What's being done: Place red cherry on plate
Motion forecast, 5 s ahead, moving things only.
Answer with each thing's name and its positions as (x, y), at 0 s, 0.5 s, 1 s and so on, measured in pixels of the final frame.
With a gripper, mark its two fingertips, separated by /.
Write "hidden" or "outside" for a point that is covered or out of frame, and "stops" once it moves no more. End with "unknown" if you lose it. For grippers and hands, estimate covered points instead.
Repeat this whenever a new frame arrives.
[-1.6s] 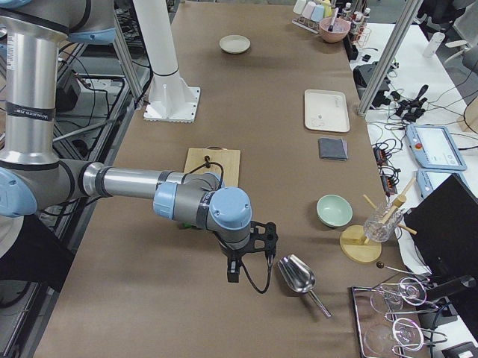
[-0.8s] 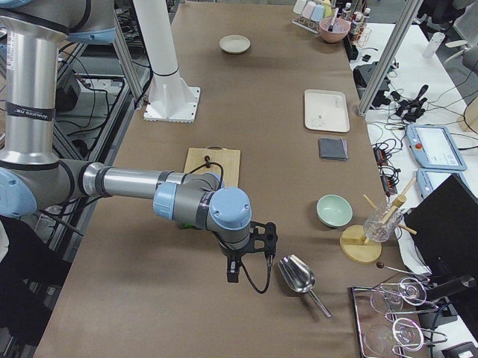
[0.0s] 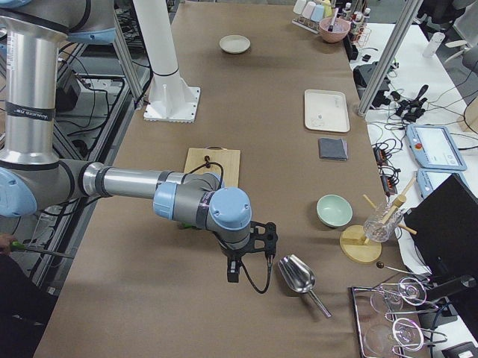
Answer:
robot's left gripper: outside outside outside outside outside outside (273, 2)/(270, 6) (259, 19)/(256, 22) (249, 31)/(244, 33) (245, 35)/(241, 37) (243, 37)/(240, 39)

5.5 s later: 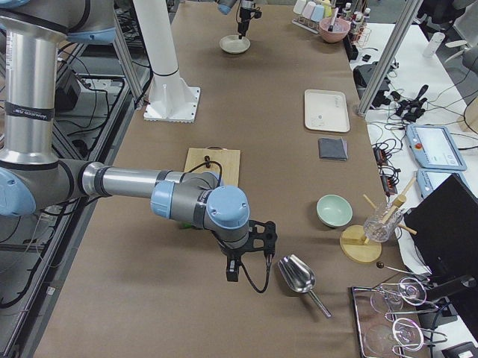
round cream plate: (235, 44) (235, 45) (240, 45) (256, 42) (271, 52) (273, 71) (264, 91) (259, 101) stops
robot's left gripper: (243, 38)/(239, 39) (241, 39)/(240, 40) (239, 39)/(239, 39) (254, 35)/(254, 35) (274, 44)/(274, 44) (267, 65)/(267, 65) (254, 86)/(254, 87) (254, 91)/(254, 92) (254, 89)/(256, 92) (270, 72)/(273, 78) (279, 63)/(281, 69)
robot's right gripper: (238, 244)/(235, 274) (238, 243)/(236, 273) (239, 242)/(236, 272) (239, 241)/(237, 271) (241, 239)/(239, 269) (243, 236)/(241, 266) (248, 226)/(246, 255) (262, 194)/(259, 218) (263, 170)/(259, 191) (254, 148)/(249, 166) (237, 135)/(231, 151)

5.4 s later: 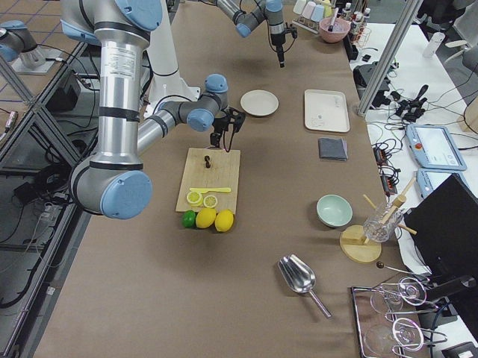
dark red cherry pair: (208, 161) (208, 161) (208, 161) (208, 161) (208, 161) (208, 162) (211, 160) (219, 147) (231, 124) (243, 101) (247, 101)
robot's left gripper: (280, 61)/(282, 68) (282, 60)/(283, 66) (284, 59)/(286, 65) (284, 59)/(286, 65) (284, 59)/(286, 65) (284, 59)/(286, 66) (284, 59)/(286, 66) (285, 58)/(286, 65) (287, 54)/(289, 61) (294, 33)/(294, 41) (294, 13)/(293, 22)
robot's right gripper: (226, 132)/(218, 147) (215, 133)/(204, 146) (213, 141)/(201, 152) (213, 146)/(200, 157) (214, 150)/(201, 159) (215, 153)/(203, 162) (212, 159)/(209, 162) (220, 145)/(218, 147) (231, 113)/(229, 115) (243, 100)/(241, 102) (252, 95)/(251, 97)

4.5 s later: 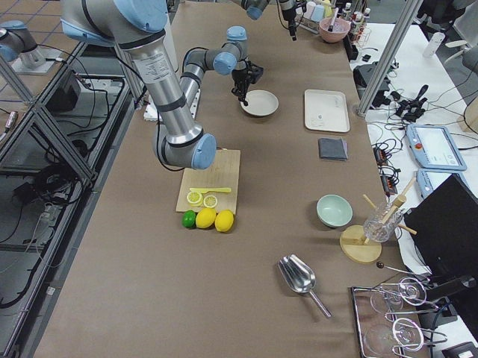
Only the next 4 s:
dark red cherry pair: (243, 101) (247, 101) (251, 101) (255, 101) (255, 101) hidden hidden hidden (255, 101)
robot's left gripper: (294, 32)/(294, 41) (294, 13)/(293, 22) (292, 12)/(291, 20) (292, 12)/(290, 20) (290, 12)/(289, 20) (287, 8)/(284, 16) outside/(281, 3) outside outside
robot's right gripper: (243, 100)/(241, 102) (252, 95)/(251, 97) (255, 95)/(254, 97) (255, 97)/(253, 102) (259, 85)/(255, 97) (263, 87)/(260, 99) (279, 131)/(282, 147) (271, 190)/(276, 213) (272, 230)/(277, 256)

